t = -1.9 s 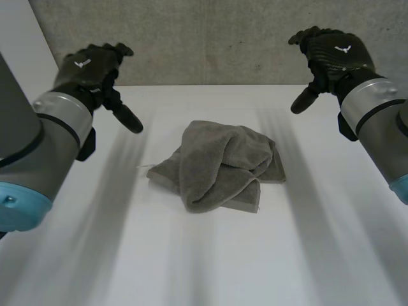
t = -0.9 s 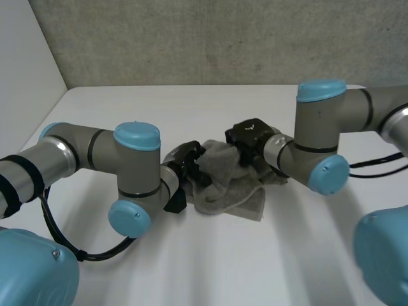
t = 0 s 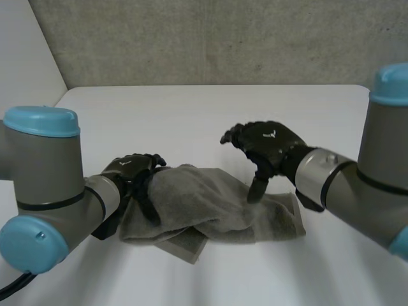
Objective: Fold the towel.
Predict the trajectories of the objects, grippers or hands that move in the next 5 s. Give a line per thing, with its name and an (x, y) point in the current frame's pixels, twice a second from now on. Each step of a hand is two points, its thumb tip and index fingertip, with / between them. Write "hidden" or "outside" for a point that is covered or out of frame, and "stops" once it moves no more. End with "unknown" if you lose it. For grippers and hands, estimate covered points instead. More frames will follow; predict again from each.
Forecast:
gray towel: (208, 209) (201, 209) (209, 207) (203, 195) (198, 184) (204, 185) (210, 186) (220, 187) (228, 187) (228, 148) (223, 131)
left robot hand: (157, 222)/(164, 164) (129, 235)/(130, 168) (163, 214)/(158, 180) (158, 205)/(158, 175) (154, 196)/(159, 170) (152, 201)/(157, 165) (150, 206)/(155, 160) (156, 206)/(161, 165) (168, 205)/(172, 183) (139, 147)/(147, 121) (108, 90)/(122, 64)
right robot hand: (252, 200)/(222, 141) (217, 205)/(182, 166) (214, 175)/(191, 154) (221, 183)/(198, 161) (228, 190)/(206, 168) (255, 185)/(237, 164) (282, 179)/(269, 160) (306, 174)/(297, 155) (319, 172)/(312, 153) (346, 110)/(340, 93) (352, 61)/(341, 40)

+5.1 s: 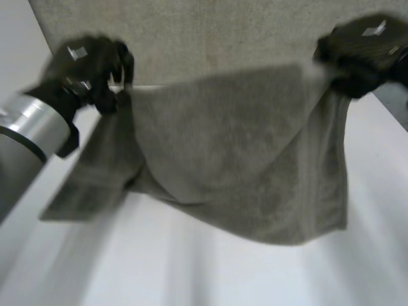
gray towel: (220, 153) (207, 126) (220, 105) (230, 122) (240, 138) (222, 99) (207, 99) (205, 135) (197, 143) (202, 148) (207, 150)
left robot hand: (115, 106)/(128, 86) (117, 82)/(117, 64) (91, 37)/(94, 16) (123, 93)/(131, 73) (155, 149)/(168, 130) (117, 79)/(130, 63) (89, 48)/(100, 30) (98, 97)/(107, 75) (106, 144)/(116, 119) (112, 173)/(123, 144) (113, 190)/(124, 162)
right robot hand: (335, 85)/(319, 60) (296, 40)/(281, 13) (303, 24)/(293, 2) (309, 59)/(298, 36) (316, 95)/(303, 70) (360, 47)/(348, 33) (351, 29)/(339, 14) (307, 76)/(293, 54) (295, 146)/(281, 127) (311, 166)/(301, 150) (332, 160)/(324, 144)

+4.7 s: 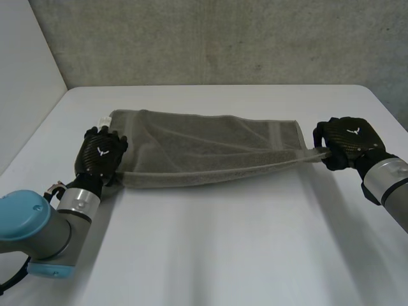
gray towel: (207, 149) (207, 151) (209, 151) (210, 161) (214, 176) (223, 175) (232, 173) (242, 162) (242, 155) stops
left robot hand: (114, 179)/(124, 149) (113, 197)/(123, 171) (102, 189)/(111, 165) (85, 174)/(92, 156) (84, 189)/(95, 160) (108, 220)/(126, 176) (122, 194)/(129, 180) (130, 148)/(136, 135) (149, 119)/(152, 106) (152, 117)/(156, 96) (140, 118)/(147, 67)
right robot hand: (326, 161)/(317, 145) (336, 160)/(329, 143) (342, 155)/(333, 140) (354, 170)/(341, 155) (367, 188)/(348, 173) (366, 177)/(347, 164) (373, 178)/(355, 165) (370, 156)/(354, 143) (353, 138)/(342, 126) (356, 142)/(348, 123) (354, 147)/(355, 101)

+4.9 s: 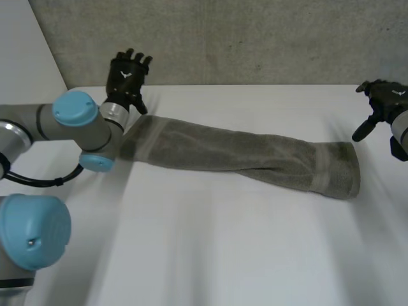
gray towel: (242, 156) (242, 156) (242, 157) (240, 158) (240, 167) (243, 180) (245, 184) (242, 185) (241, 187) (240, 189) (238, 191)
left robot hand: (144, 112)/(149, 59) (125, 141)/(137, 98) (114, 158)/(128, 125) (112, 155)/(124, 133) (110, 174)/(120, 158) (107, 203)/(116, 186) (103, 205)/(113, 178) (98, 217)/(112, 165) (113, 195)/(126, 137) (128, 174)/(139, 109) (143, 152)/(152, 80)
right robot hand: (356, 138)/(358, 91) (347, 181)/(343, 141) (345, 202)/(336, 171) (351, 193)/(341, 170) (363, 185)/(349, 166) (377, 192)/(353, 161) (379, 208)/(353, 165) (377, 206)/(362, 179) (324, 203)/(306, 173) (272, 200)/(249, 167) (220, 196)/(193, 161)

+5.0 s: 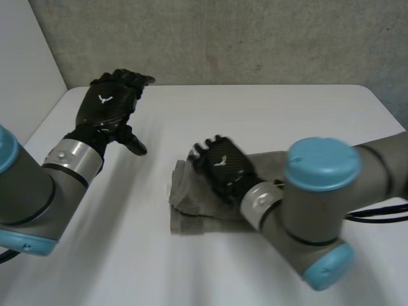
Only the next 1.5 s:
left robot hand: (143, 152)/(152, 80) (156, 177)/(170, 116) (169, 202)/(188, 152) (182, 227)/(205, 187)
right robot hand: (220, 196)/(193, 161) (249, 205)/(226, 167) (279, 213)/(258, 174) (308, 221)/(291, 181)

